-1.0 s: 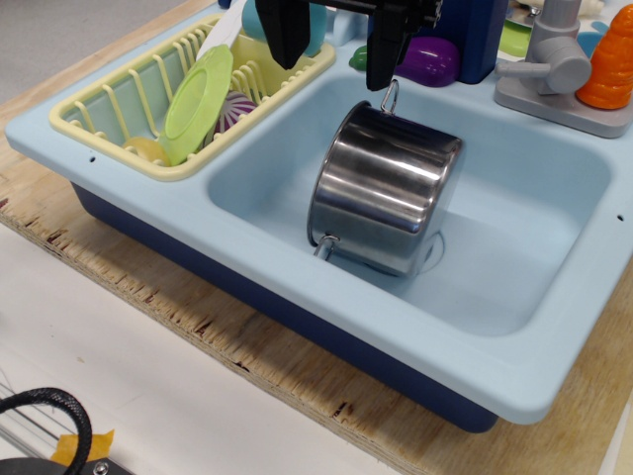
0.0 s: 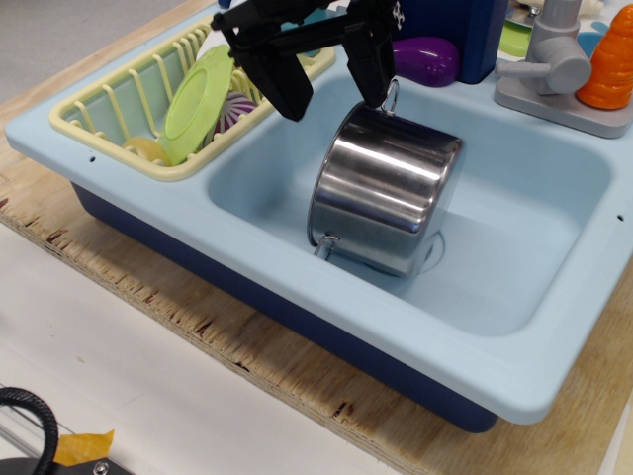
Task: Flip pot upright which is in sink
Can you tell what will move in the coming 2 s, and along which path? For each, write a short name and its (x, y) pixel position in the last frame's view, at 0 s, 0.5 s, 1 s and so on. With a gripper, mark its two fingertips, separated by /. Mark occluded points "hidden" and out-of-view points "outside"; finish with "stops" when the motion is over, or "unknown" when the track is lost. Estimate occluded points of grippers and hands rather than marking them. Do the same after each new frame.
stainless steel pot: (383, 189) (385, 190) (398, 194) (392, 190) (368, 187)
black robot gripper: (296, 120)/(376, 106) (334, 150)/(407, 126) (386, 168)/(441, 155) (411, 172)/(450, 173) (421, 182)/(446, 193)

